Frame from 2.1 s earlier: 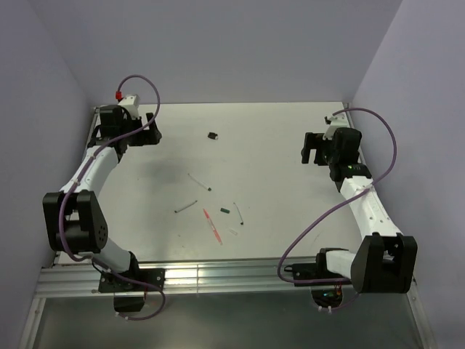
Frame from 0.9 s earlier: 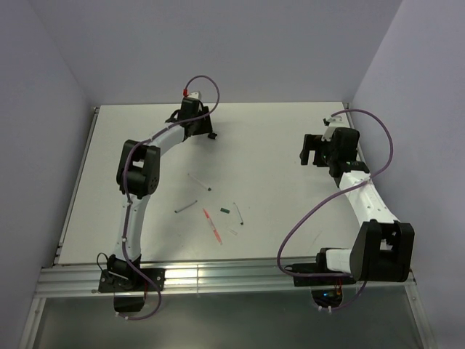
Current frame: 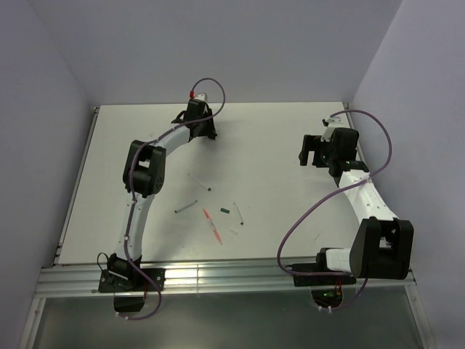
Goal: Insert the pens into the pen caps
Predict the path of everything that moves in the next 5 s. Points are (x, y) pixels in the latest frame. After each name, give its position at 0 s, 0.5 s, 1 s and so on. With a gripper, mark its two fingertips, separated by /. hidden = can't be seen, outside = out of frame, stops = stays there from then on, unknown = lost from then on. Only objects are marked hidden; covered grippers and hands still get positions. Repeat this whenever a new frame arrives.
black pen cap: (212, 137) (212, 137) (215, 151) stops
robot's left gripper: (207, 132)/(215, 131) (207, 133)/(215, 132) (209, 134)/(213, 133) (210, 132)/(210, 132) (200, 136)/(214, 134) (205, 136)/(215, 134) (206, 143)/(212, 142) (210, 142)/(210, 142) (185, 104)/(185, 104) (180, 116)/(180, 116) (178, 122)/(178, 122)
robot's right gripper: (300, 156)/(323, 156) (301, 156)/(323, 156) (301, 156)/(323, 156) (297, 156)/(319, 156) (294, 156)/(316, 156) (294, 156)/(316, 156) (294, 156)/(316, 156) (289, 159)/(307, 159) (252, 199)/(265, 195) (242, 222)/(251, 217) (238, 220)/(247, 216)

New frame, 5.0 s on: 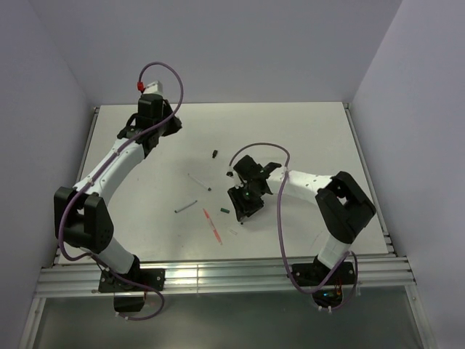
black pen cap with white end: hidden hidden (180, 118) (184, 107) (179, 107) (178, 105) (180, 106) (182, 108) stops
white pen with black tip: (238, 214) (236, 213) (234, 180) (213, 139) (203, 142) (190, 140) (189, 136) stops
robot's left gripper: (178, 122)/(178, 122) (176, 123)/(176, 123) (181, 115)/(181, 115) (183, 106)/(183, 106) (178, 106)/(178, 106) (177, 104)/(177, 104) (179, 105)/(179, 105) (182, 107)/(182, 107) stops
robot's right gripper: (238, 220)/(247, 216) (238, 221)/(238, 221) (240, 178)/(240, 178) (217, 148)/(217, 148) (206, 153)/(206, 153) (193, 152)/(193, 152) (192, 148)/(192, 148) (194, 143)/(194, 143) stops

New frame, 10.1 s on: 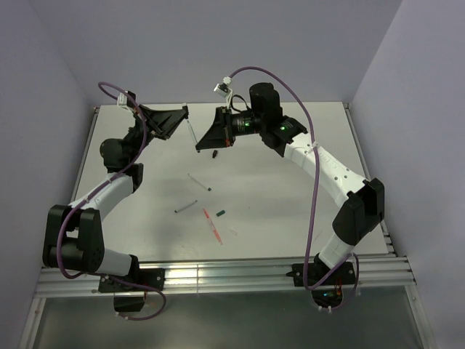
black pen cap with white end: (185, 111) (186, 111) (186, 110) (187, 109) (186, 107) (187, 108) (188, 109) (188, 111) (189, 115) (191, 124) (187, 133)
white pen with black tip: (193, 135) (192, 133) (192, 130) (192, 127) (191, 126) (192, 128) (192, 128) (192, 130) (194, 134) (197, 142) (195, 151)
robot's left gripper: (185, 110)/(185, 110) (186, 112)/(186, 112) (188, 114)/(188, 114) (189, 113)/(187, 112) (190, 115)/(190, 115) (192, 118)/(191, 118) (192, 118)/(192, 118) (195, 120)/(191, 120) (185, 125)/(182, 132) (174, 114)/(173, 125) (190, 118)/(189, 124)
robot's right gripper: (197, 146)/(197, 146) (197, 146)/(197, 146) (197, 143)/(197, 143) (194, 138)/(194, 138) (194, 136)/(194, 136) (193, 138)/(194, 136) (188, 144)/(189, 142) (189, 145)/(189, 145) (192, 148)/(193, 148) (200, 153)/(200, 153) (196, 165)/(196, 164)

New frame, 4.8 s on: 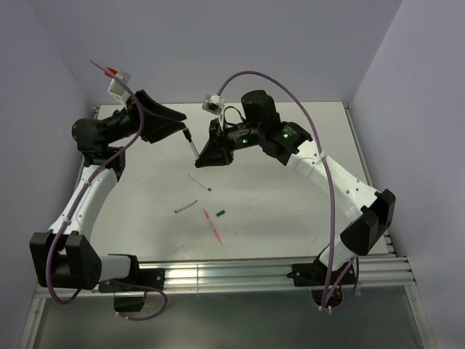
black pen cap with white end: (187, 133) (187, 134) (188, 136) (192, 140) (195, 141) (191, 127) (200, 122) (248, 111) hidden hidden hidden
white pen with black tip: (195, 151) (195, 151) (196, 153) (200, 156) (203, 156) (198, 143) (207, 138) (260, 129) (306, 148) (312, 155) (317, 171)
robot's left gripper: (184, 115)/(184, 123) (194, 123)/(193, 124) (194, 127)/(194, 127) (198, 130)/(198, 130) (200, 131)/(200, 131) (193, 115)/(192, 116) (192, 114)/(189, 119) (170, 105)/(179, 109) (165, 105)/(180, 110) (165, 111)/(180, 115) (164, 112)/(180, 116)
robot's right gripper: (196, 163)/(196, 163) (196, 164)/(196, 163) (198, 166)/(198, 165) (201, 168)/(202, 168) (205, 168)/(206, 167) (200, 155)/(200, 155) (199, 153)/(200, 152) (262, 143)/(263, 142) (309, 157)/(310, 157) (313, 164)/(314, 163) (320, 187)/(322, 187)

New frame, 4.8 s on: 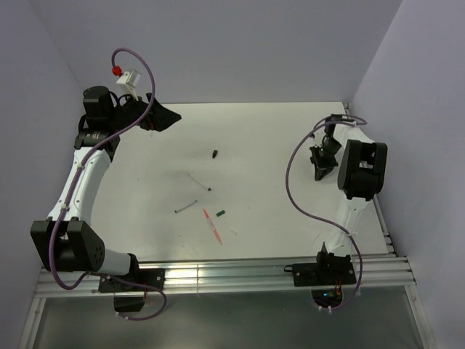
white pen with black tip: (316, 169) (319, 176) (321, 180) stops
grey-white pen with black tip: (186, 207) (186, 207) (186, 207) (186, 207) (186, 207) (186, 207) (186, 207) (186, 207) (208, 160) (222, 142) (229, 141)
robot's left gripper: (164, 112)/(180, 116) (164, 112)/(180, 116) (164, 112)/(179, 115) (160, 112)/(178, 119) (175, 140)/(189, 148) (182, 177)/(189, 183) (186, 200)/(191, 207) (187, 205)/(188, 206) (205, 156)/(205, 156) (234, 145)/(234, 145) (234, 139)/(234, 139)
robot's right gripper: (317, 180)/(318, 180) (322, 189)/(324, 189) (318, 189)/(327, 189) (317, 167)/(338, 165) (292, 144)/(313, 139) (277, 168)/(296, 162) (278, 166)/(298, 160) (279, 166)/(299, 160) (268, 160)/(283, 152) (238, 163)/(246, 153) (228, 158)/(234, 153)

